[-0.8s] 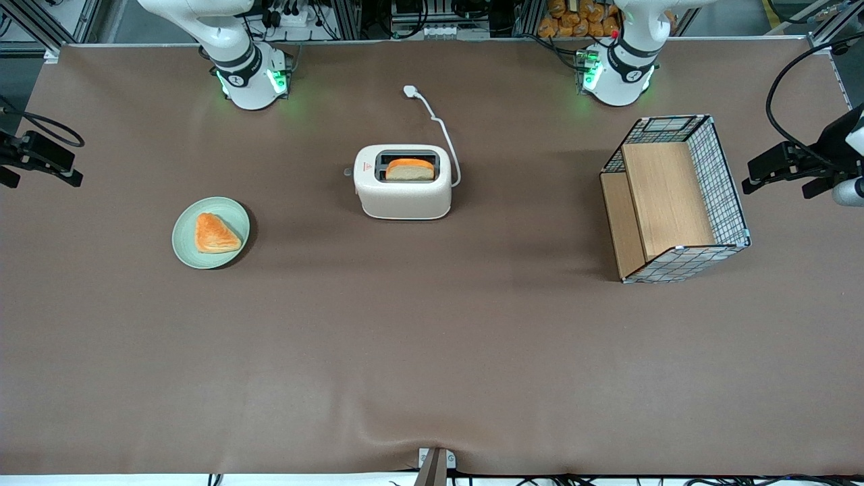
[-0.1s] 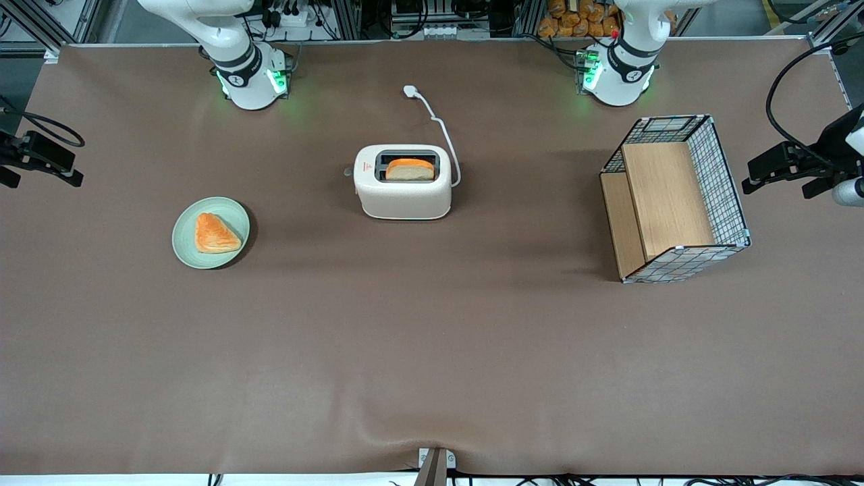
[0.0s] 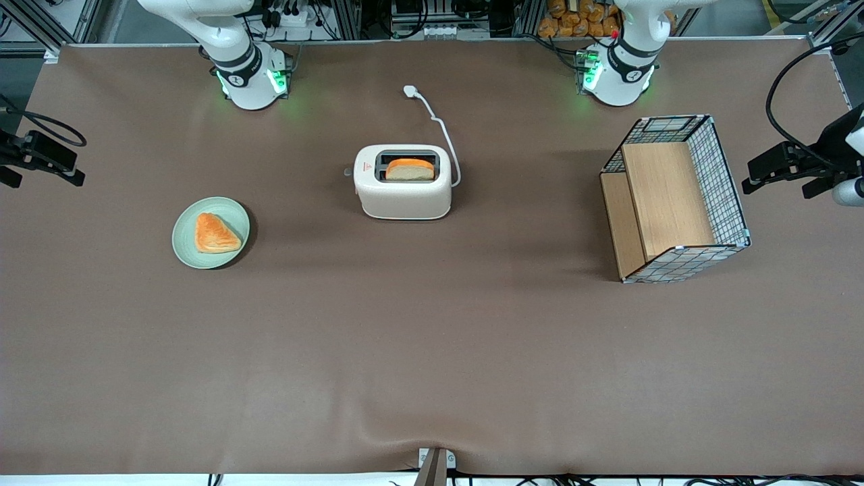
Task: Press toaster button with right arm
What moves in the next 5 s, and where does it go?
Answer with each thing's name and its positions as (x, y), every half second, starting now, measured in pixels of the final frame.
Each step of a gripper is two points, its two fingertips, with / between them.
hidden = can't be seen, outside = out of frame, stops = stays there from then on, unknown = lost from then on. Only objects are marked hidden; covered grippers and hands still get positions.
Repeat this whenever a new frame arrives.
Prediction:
gripper: (22, 183)/(81, 181) (77, 178)/(130, 174) (160, 175)/(192, 171) (249, 161)/(250, 161) (314, 162)/(314, 162) (345, 163)/(345, 163) (345, 165)/(345, 165) (345, 172)/(346, 172) (346, 174)/(346, 174) (348, 178)/(348, 178) (351, 182)/(351, 182)

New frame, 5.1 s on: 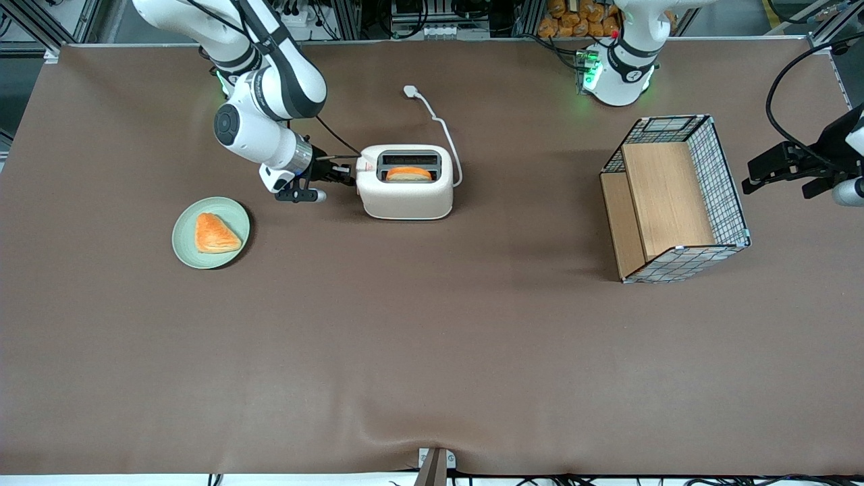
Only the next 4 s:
gripper: (351, 182)/(351, 182) (351, 182)/(351, 182) (329, 196)/(334, 196) (236, 222)/(265, 214) (125, 233)/(171, 219) (70, 199)/(124, 191) (46, 173)/(102, 168) (44, 182)/(101, 177) (42, 184)/(99, 180)

